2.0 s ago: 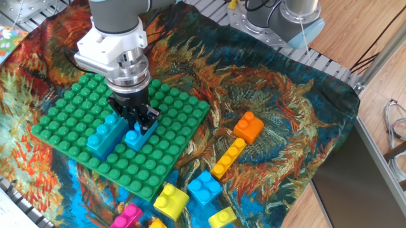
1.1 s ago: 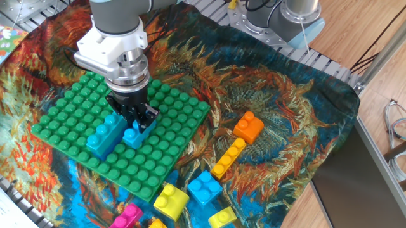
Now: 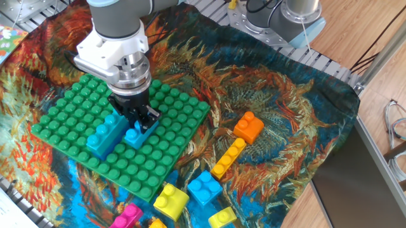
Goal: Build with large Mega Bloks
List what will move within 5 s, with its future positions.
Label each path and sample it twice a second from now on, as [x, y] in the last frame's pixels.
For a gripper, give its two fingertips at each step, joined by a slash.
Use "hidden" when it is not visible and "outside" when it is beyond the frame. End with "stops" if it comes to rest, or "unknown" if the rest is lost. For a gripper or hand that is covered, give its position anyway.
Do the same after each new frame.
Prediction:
gripper: [140, 129]/[140, 129] [140, 131]/[139, 131] [140, 129]/[140, 129] [141, 129]/[141, 129] [141, 132]/[141, 132] [141, 135]/[141, 135] [142, 134]/[140, 134] [151, 137]/[134, 130] [146, 130]/[134, 126] [139, 124]/[139, 124] [150, 136]/[150, 136]

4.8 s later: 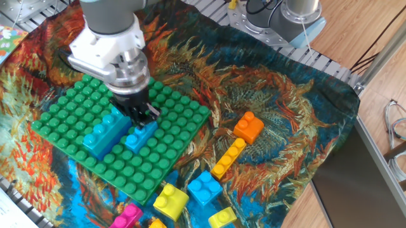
gripper: [143, 128]/[142, 128] [156, 140]/[155, 139] [168, 154]/[166, 153] [188, 170]/[169, 160] [201, 187]/[175, 171] [207, 195]/[181, 177] [202, 195]/[179, 173] [195, 198]/[173, 177] [194, 200]/[173, 181] [195, 200]/[173, 181] [198, 197]/[176, 179]

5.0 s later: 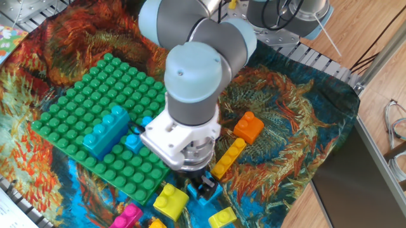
blue square block: [205, 189] [205, 189] [205, 189] [205, 189] [205, 189] [210, 190] [213, 190] [213, 189] [213, 189] [210, 174] [202, 163]
gripper: [198, 197]/[177, 178] [211, 195]/[191, 176] [213, 195]/[191, 175] [212, 201]/[191, 180] [210, 199]/[191, 180] [212, 198]/[198, 182] [219, 198]/[203, 183] [222, 199]/[204, 184] [220, 195]/[202, 181] [219, 183]/[200, 170] [213, 169]/[194, 157]

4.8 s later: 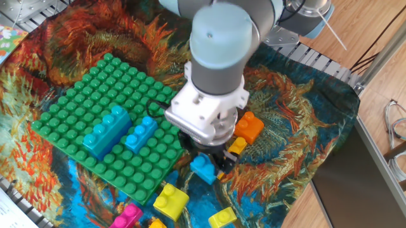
blue square block: [208, 167] [193, 158] [179, 149] [170, 144] [169, 143] [167, 142] [169, 142] [171, 141] stops
gripper: [216, 172]/[197, 160] [205, 164]/[185, 153] [190, 156]/[170, 146] [173, 148]/[154, 137] [165, 145]/[146, 136] [172, 146]/[154, 136] [175, 148]/[157, 138] [178, 145]/[160, 136] [179, 145]/[161, 136] [179, 146]/[161, 138] [178, 147]/[160, 140]

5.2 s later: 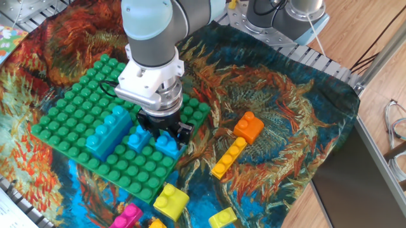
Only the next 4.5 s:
blue three-stud block: [143, 134] [134, 131] [131, 132] stops
blue square block: [173, 142] [164, 136] [160, 137] [160, 140] stops
green baseplate: [123, 125] [115, 123] [111, 124] stops
long tall blue block: [110, 134] [100, 132] [97, 133] stops
gripper: [178, 147]/[159, 140] [173, 139]/[153, 133] [170, 139]/[148, 133] [170, 142]/[145, 136] [168, 140]/[143, 134] [167, 140]/[146, 134] [168, 141]/[148, 135] [169, 144]/[149, 138] [167, 142]/[147, 136] [166, 138]/[147, 132]

